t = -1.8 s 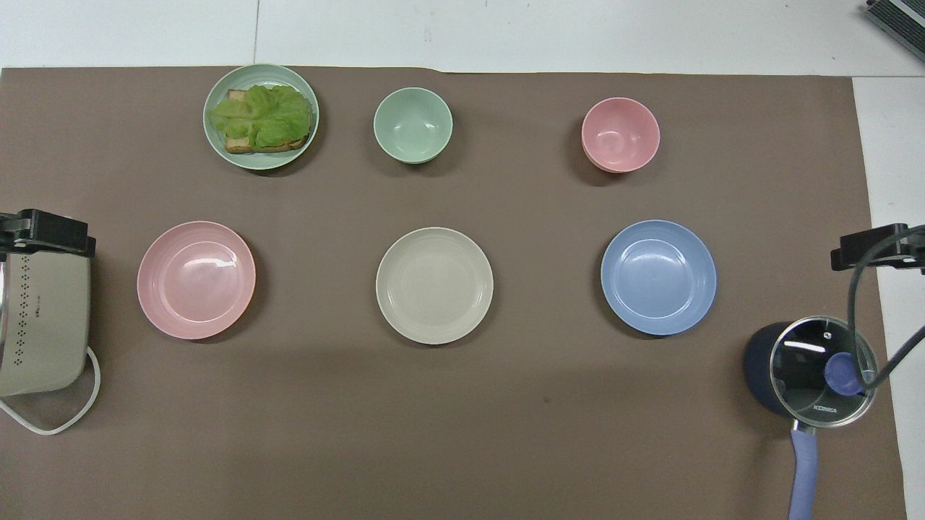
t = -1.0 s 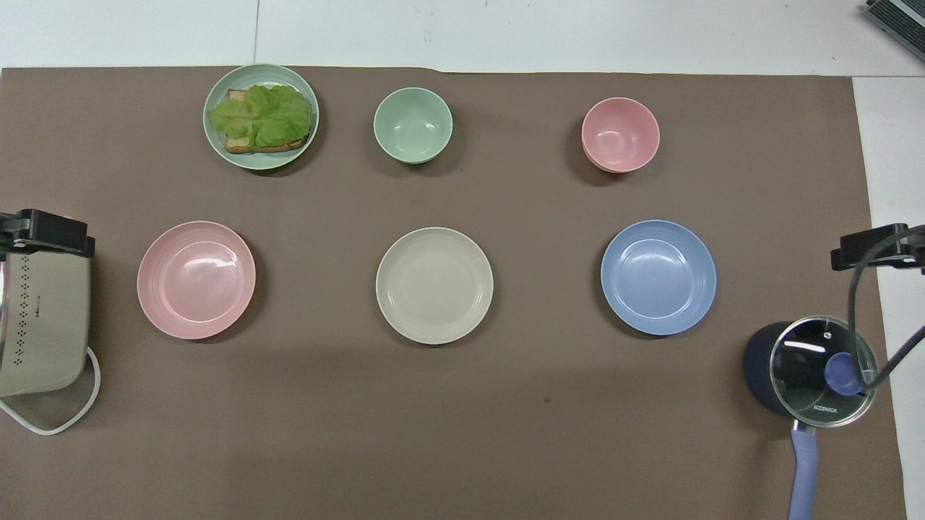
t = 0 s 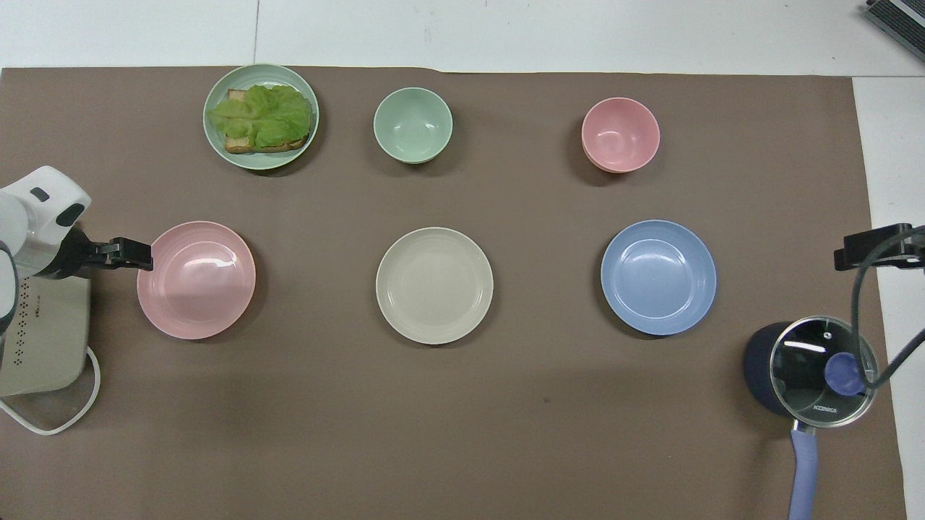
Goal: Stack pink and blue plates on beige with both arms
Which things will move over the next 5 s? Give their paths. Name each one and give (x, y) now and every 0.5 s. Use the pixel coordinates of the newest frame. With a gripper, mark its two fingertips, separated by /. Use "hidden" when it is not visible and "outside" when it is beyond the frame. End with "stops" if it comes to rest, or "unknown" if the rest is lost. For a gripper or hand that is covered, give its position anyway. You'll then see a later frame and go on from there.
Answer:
pink plate: (197, 280) (197, 280) (197, 280) (202, 280) (202, 280) (231, 272) (333, 262) (411, 260) (427, 272) (432, 280) (435, 283)
robot's left gripper: (142, 261)/(83, 269) (149, 271)/(94, 278) (168, 283)/(116, 289) (157, 287)/(142, 288) (136, 282)/(133, 282) (171, 272)/(168, 272) (286, 266)/(283, 267) (370, 272)/(367, 273) (367, 276)/(365, 276) (379, 276)/(364, 279) (389, 267)/(339, 277)

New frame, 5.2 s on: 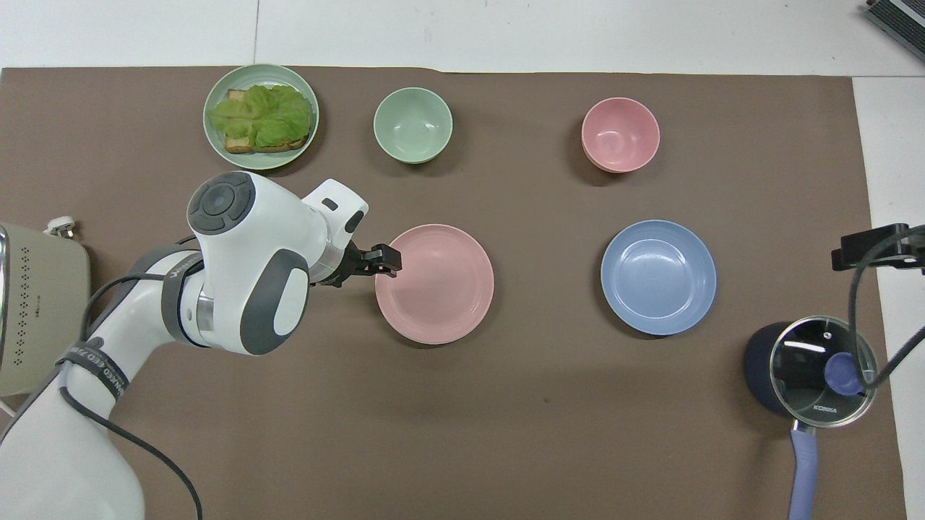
blue plate: (658, 277) (658, 277) (658, 277) (658, 277) (658, 277) (658, 277) (657, 275) (645, 252) (649, 256) (609, 258) (449, 279)
robot's left gripper: (362, 255)/(311, 264) (266, 230)/(211, 236) (199, 219)/(138, 222) (133, 215)/(61, 217) (101, 227)/(20, 230) (89, 254)/(5, 258) (93, 271)/(11, 275) stops
robot's right gripper: (924, 265)/(840, 261) (924, 265)/(840, 261) (924, 265)/(840, 261) (923, 264)/(839, 259) (818, 240)/(753, 238) (755, 243)/(702, 242) (722, 252)/(682, 252) (702, 254)/(698, 254) (714, 250)/(712, 250) (604, 246)/(602, 247) (506, 273)/(504, 273)

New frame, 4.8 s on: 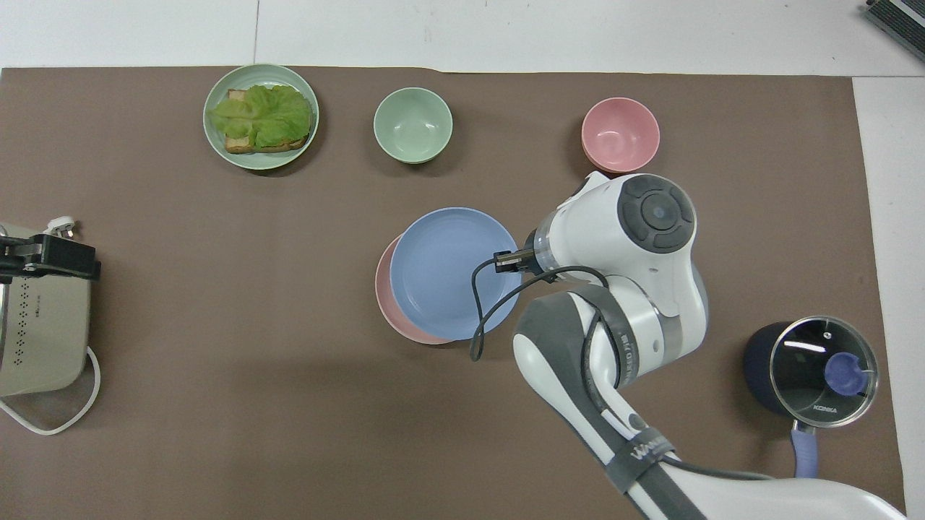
blue plate: (455, 273) (435, 292) (438, 292) (436, 288) stops
robot's right gripper: (523, 264)/(520, 264) (498, 283)/(496, 283) (499, 283)/(497, 284) (499, 282)/(495, 283) (522, 266)/(487, 269) (640, 227)/(582, 226) (755, 218)/(689, 207) (826, 231)/(749, 217) (913, 260)/(826, 251) outside/(861, 278) outside/(858, 277)

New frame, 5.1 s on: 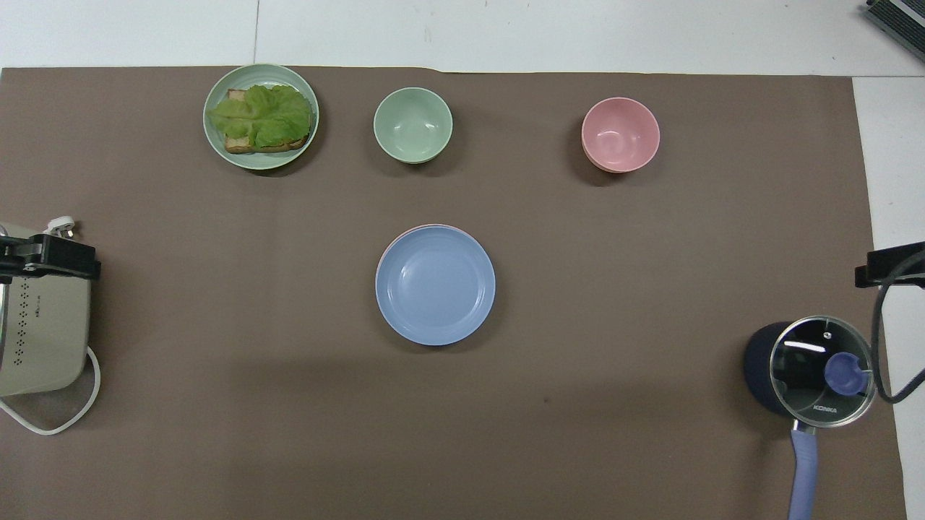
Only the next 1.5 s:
robot's right gripper: outside/(856, 277) (917, 283)/(832, 279) (919, 280)/(833, 276) (919, 275)/(834, 274)

